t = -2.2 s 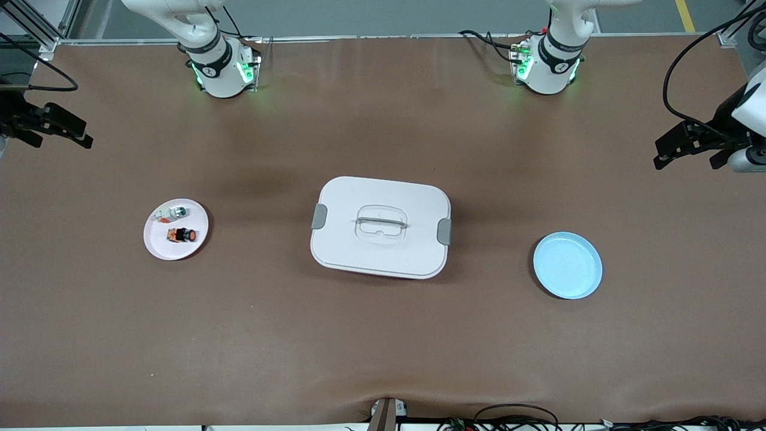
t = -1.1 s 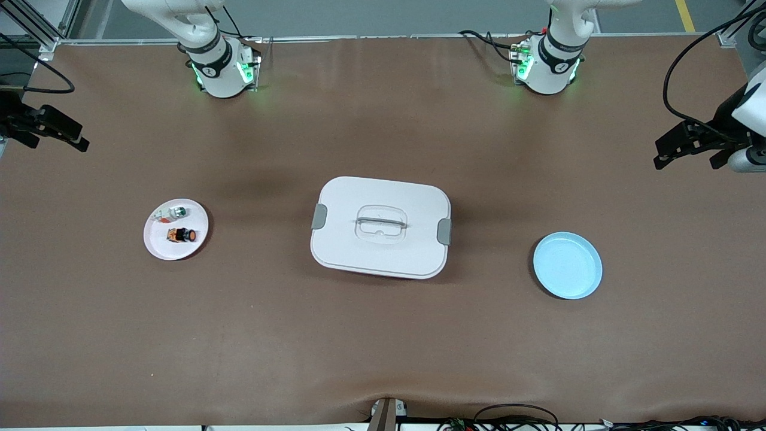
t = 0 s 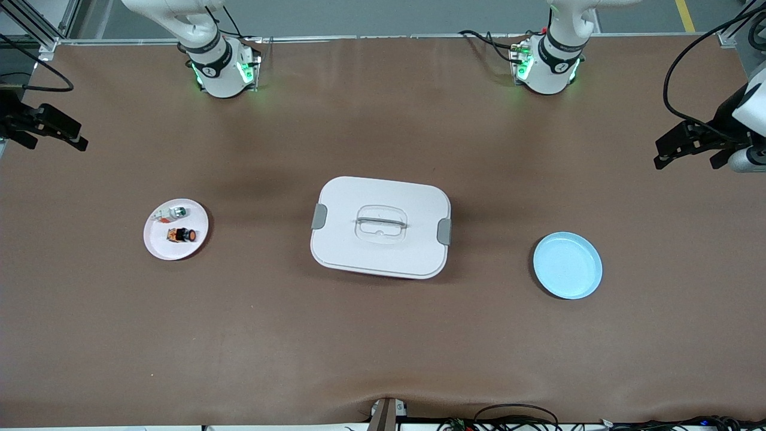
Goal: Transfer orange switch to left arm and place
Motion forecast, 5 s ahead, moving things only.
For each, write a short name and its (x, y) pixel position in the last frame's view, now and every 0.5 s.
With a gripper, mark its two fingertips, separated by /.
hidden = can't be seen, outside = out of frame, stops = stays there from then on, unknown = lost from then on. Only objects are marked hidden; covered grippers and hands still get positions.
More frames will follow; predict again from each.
robot's right gripper: (38, 145)/(84, 147) (34, 145)/(81, 147) (41, 140)/(86, 144) (62, 154)/(105, 159) (85, 179)/(125, 184) (95, 190)/(135, 195) (115, 212)/(150, 217) (137, 223)/(169, 229) (148, 232)/(178, 236) (160, 233)/(187, 236) (167, 232)/(194, 232)

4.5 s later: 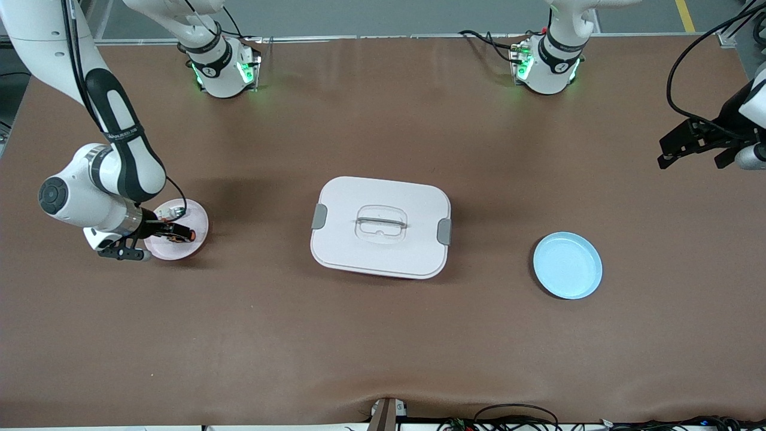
orange and black switch: (182, 235) (182, 235) (182, 235) (182, 235) (182, 235) (182, 235) (182, 235) (182, 235) (183, 236) (205, 235) (246, 229)
robot's left gripper: (662, 165)/(714, 164) (662, 165)/(714, 164) (662, 165)/(714, 164) (663, 164)/(716, 164) (663, 165)/(716, 164) (664, 164)/(717, 164) (667, 162)/(720, 163) (668, 162)/(721, 163) (661, 161)/(711, 163) (634, 152)/(676, 160) (561, 145)/(593, 163)
robot's right gripper: (160, 233)/(188, 235) (167, 232)/(195, 232) (167, 233)/(194, 233) (166, 234)/(194, 234) (165, 235)/(192, 235) (165, 235)/(192, 236) (166, 234)/(193, 235) (171, 235)/(192, 235) (170, 231)/(190, 235) (194, 226)/(213, 236) (244, 219)/(261, 237)

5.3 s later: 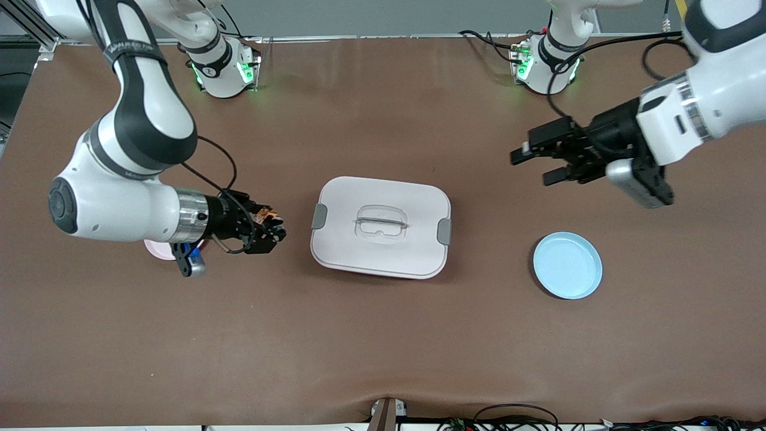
orange and black switch: (270, 220) (308, 219) (340, 224) (357, 228) (366, 231) (374, 228) (378, 224) (382, 226) hidden hidden hidden
robot's left gripper: (509, 161)/(539, 180) (431, 190)/(461, 204) (382, 201)/(412, 213) (364, 214)/(395, 224) (361, 223)/(392, 232) (364, 227)/(395, 237) (380, 241)/(411, 250) (371, 239)/(402, 249) (367, 240)/(395, 249) (369, 245)/(381, 249) (371, 247)/(383, 250)
robot's right gripper: (271, 211)/(285, 234) (307, 208)/(315, 238) (343, 216)/(348, 248) (362, 224)/(365, 256) (372, 227)/(375, 260) (377, 227)/(380, 259) (384, 222)/(387, 254) (387, 225)/(389, 257) (388, 226)/(390, 258) stops

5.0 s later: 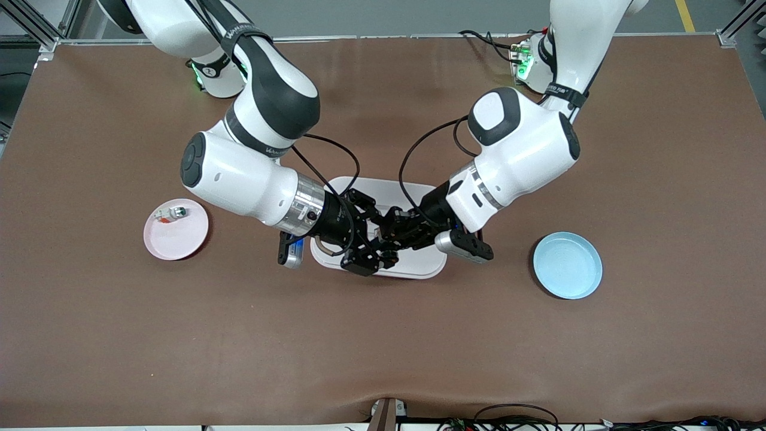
orange and black switch: hidden hidden (496, 226) (513, 226) (545, 224) (576, 223) (591, 229) (583, 245) (573, 253) (572, 256) (570, 260)
robot's left gripper: (372, 247)/(384, 251) (391, 247)/(402, 251) (461, 225)/(473, 229) (520, 230)/(533, 233) (557, 232)/(571, 234) (572, 227)/(586, 225) (592, 236)/(600, 226) (583, 255)/(586, 243) (575, 265)/(577, 253) (574, 273)/(575, 262) (568, 272)/(569, 260)
robot's right gripper: (390, 227)/(392, 263) (382, 227)/(386, 269) (330, 236)/(343, 272) (260, 240)/(285, 264) (186, 239)/(221, 251) (130, 230)/(171, 232) (106, 214)/(149, 215) (93, 208)/(137, 209) (92, 210)/(136, 211) (90, 210)/(134, 212) (78, 207)/(123, 210)

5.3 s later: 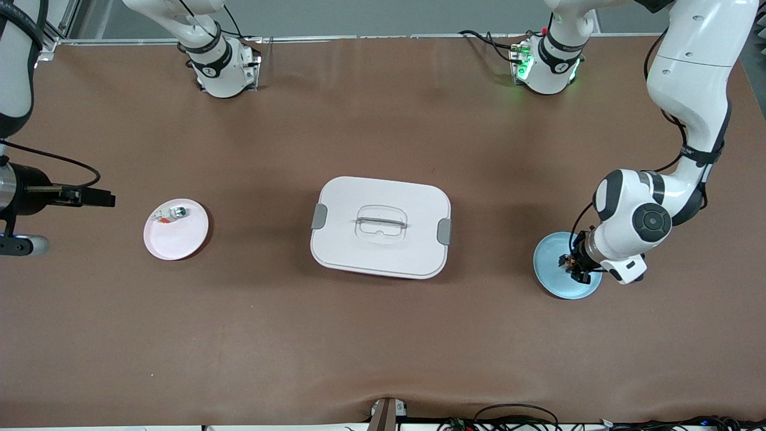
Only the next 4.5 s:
robot's left gripper: (570, 271)/(570, 260) (568, 270)/(569, 259) (573, 281)/(574, 255) (594, 278)/(604, 247) (591, 263)/(622, 249) (593, 256)/(629, 254) (637, 235)/(678, 230) (661, 201)/(707, 195) (685, 183)/(738, 178) (675, 194)/(728, 191)
robot's right gripper: (65, 198)/(112, 201) (60, 188)/(108, 191) (54, 192)/(102, 194) (57, 191)/(105, 193) (57, 186)/(105, 188) (60, 181)/(108, 183) (68, 175)/(115, 177) (71, 164)/(117, 166) (68, 164)/(115, 166) (65, 162)/(112, 164)

